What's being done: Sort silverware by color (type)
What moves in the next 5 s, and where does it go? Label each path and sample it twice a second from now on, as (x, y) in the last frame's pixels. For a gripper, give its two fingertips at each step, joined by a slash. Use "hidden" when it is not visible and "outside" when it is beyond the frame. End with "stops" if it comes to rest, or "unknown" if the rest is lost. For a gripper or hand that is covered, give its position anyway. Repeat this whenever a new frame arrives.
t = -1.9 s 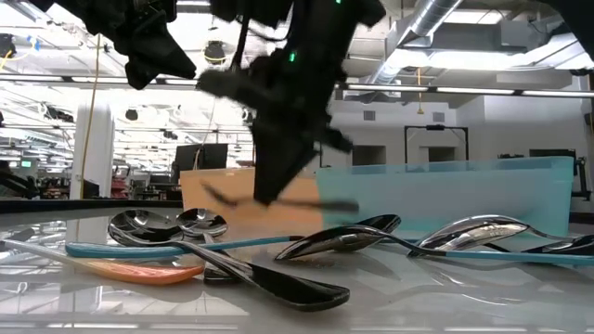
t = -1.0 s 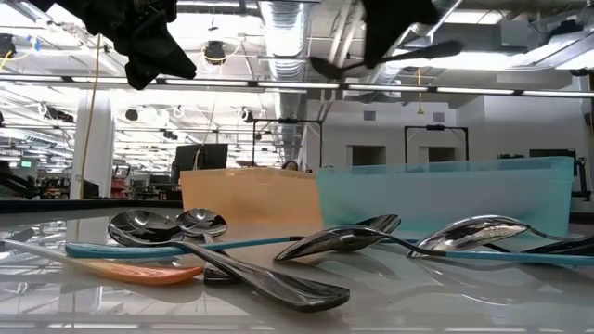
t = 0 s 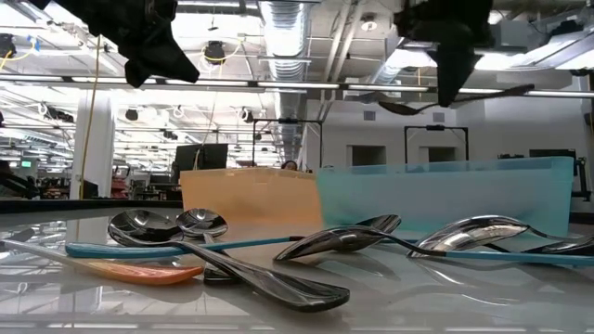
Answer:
silver spoon: (455, 101) (440, 145) hidden hidden hidden hidden hidden hidden hidden hidden hidden
robot's left gripper: (196, 80)/(198, 77) (201, 81)/(202, 78) (199, 85)/(201, 82) (198, 85)/(200, 83) (199, 85)/(201, 83) (200, 85)/(203, 81) (200, 85)/(203, 80) (198, 87)/(200, 82) (190, 96)/(192, 91) stops
robot's right gripper: (444, 104)/(444, 104) (434, 147)/(434, 147) (435, 181)/(435, 181) (448, 206)/(448, 206) (451, 209)/(454, 208) (421, 172)/(427, 174) (363, 93)/(364, 104) (330, 30)/(332, 51) (237, 76)/(241, 92) (252, 157)/(250, 165) (288, 245)/(278, 238)

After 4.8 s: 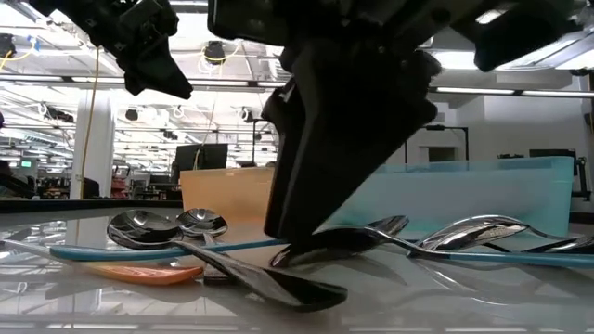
blue-handled spoon: (234, 245) (225, 246) (209, 242) (201, 234) (213, 230) (263, 158) (317, 61) hidden hidden hidden hidden
silver spoon: (221, 261) (221, 265) (203, 255) (164, 241) (141, 226) (175, 195) (184, 222) stops
silver spoon: (211, 244) (211, 244) (212, 245) (214, 245) (225, 248) (241, 252) stops
robot's left gripper: (189, 97)/(191, 92) (189, 97)/(191, 92) (189, 98)/(191, 93) (189, 98)/(191, 93) (189, 98)/(191, 93) (189, 98)/(191, 93) (188, 99)/(191, 94) (189, 98)/(192, 93) (189, 99)/(192, 95) (189, 103)/(193, 99) (192, 112)/(196, 109)
robot's right gripper: (291, 239)/(279, 233) (282, 246)/(275, 239) (253, 240)/(252, 235) (262, 241)/(259, 237) (280, 241)/(279, 240) (296, 162)/(296, 163) (336, 68)/(336, 69) (424, 73)/(425, 73) (464, 156)/(464, 156) (457, 205)/(458, 205) (436, 215)/(437, 215)

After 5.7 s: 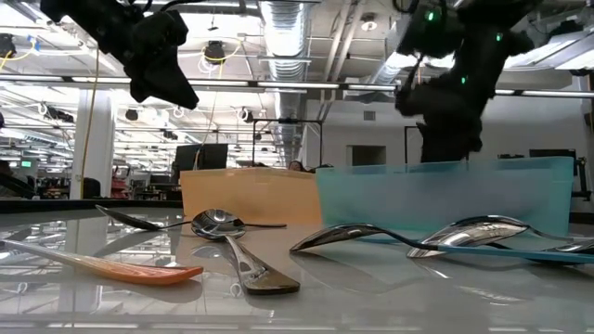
silver spoon: (184, 222) (184, 222) (184, 222) (184, 222) (184, 222) (184, 222) (184, 222) (184, 222) (185, 222) (178, 219) (206, 144)
robot's left gripper: (195, 107)/(197, 103) (200, 102)/(202, 96) (199, 100)/(200, 94) (200, 96)/(200, 89) (198, 58)/(190, 50) (190, 104)/(176, 95) (172, 144)/(153, 140) (206, 184)/(195, 187) (214, 241)/(207, 247) (208, 245)/(208, 245) (222, 170)/(222, 170)
robot's right gripper: (420, 184)/(425, 186) (386, 48)/(388, 61) outside outside outside outside outside/(504, 11) outside/(483, 23) outside/(499, 15) outside/(500, 15) (442, 8)/(443, 32)

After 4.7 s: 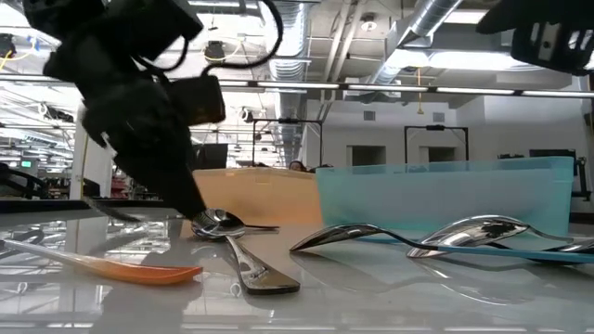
silver spoon: (175, 217) (228, 95) hidden hidden hidden hidden (289, 18) (308, 50) (365, 92) (425, 134) hidden
robot's left gripper: (205, 224)/(205, 224) (244, 120)/(244, 120) outside outside outside outside outside outside outside (274, 15)/(275, 7) (272, 27)/(273, 20)
robot's right gripper: outside/(485, 21) (403, 12)/(407, 32) outside outside outside outside/(310, 2) outside (310, 10)/(310, 11) (358, 62)/(358, 62) (423, 121)/(423, 121) (431, 164)/(431, 164)

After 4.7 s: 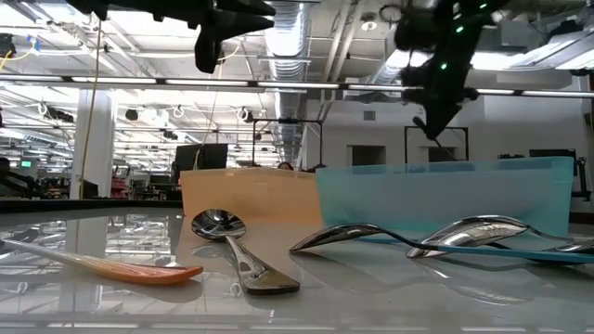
blue-handled spoon: (442, 247) (442, 247) (442, 247) (442, 247) (442, 247) (442, 247) (442, 247) (438, 247) (417, 245) (407, 242) (406, 241)
white-stemmed metal spoon: (515, 236) (515, 236) (515, 236) (515, 236) (515, 236) (515, 236) (515, 236) (515, 236) (512, 235) (498, 231) (493, 229)
robot's left gripper: (273, 21)/(274, 13) (271, 30)/(273, 23) (270, 34)/(272, 27) (270, 37)/(271, 29) (269, 11)/outside outside outside outside (224, 5)/outside (222, 16)/(218, 4) (221, 24)/(219, 12)
robot's right gripper: (429, 138)/(429, 138) (432, 180)/(432, 180) (426, 189)/(427, 189) (420, 192)/(424, 190) (411, 94)/(417, 101) outside/(465, 14) outside/(588, 40) outside (540, 249)/(506, 253) (409, 199)/(409, 210) (350, 179)/(353, 188)

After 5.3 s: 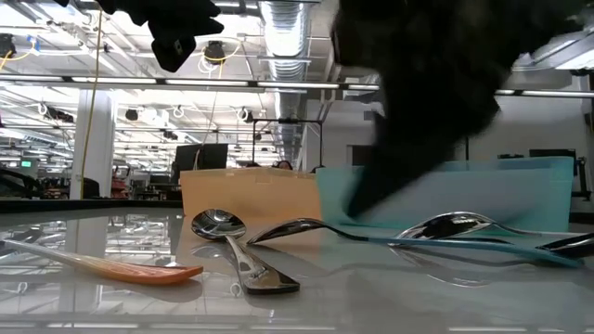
blue-handled spoon: (406, 241) (394, 239) (382, 237) (372, 236) (367, 235) (330, 197) (286, 144) (273, 81) (290, 46) (334, 55) (359, 56)
robot's left gripper: (220, 27)/(217, 15) (220, 27)/(218, 15) (220, 26)/(218, 15) (221, 30)/(219, 18) (221, 29)/(219, 18) outside outside outside outside outside outside
robot's right gripper: (344, 203)/(348, 209) (343, 206)/(347, 211) (341, 231)/(345, 232) (351, 252)/(354, 250) (353, 250)/(354, 250) (315, 203)/(315, 203) (269, 144)/(269, 144) (256, 83)/(256, 83) (296, 54)/(296, 54) (326, 56)/(326, 56) (360, 57)/(360, 57)

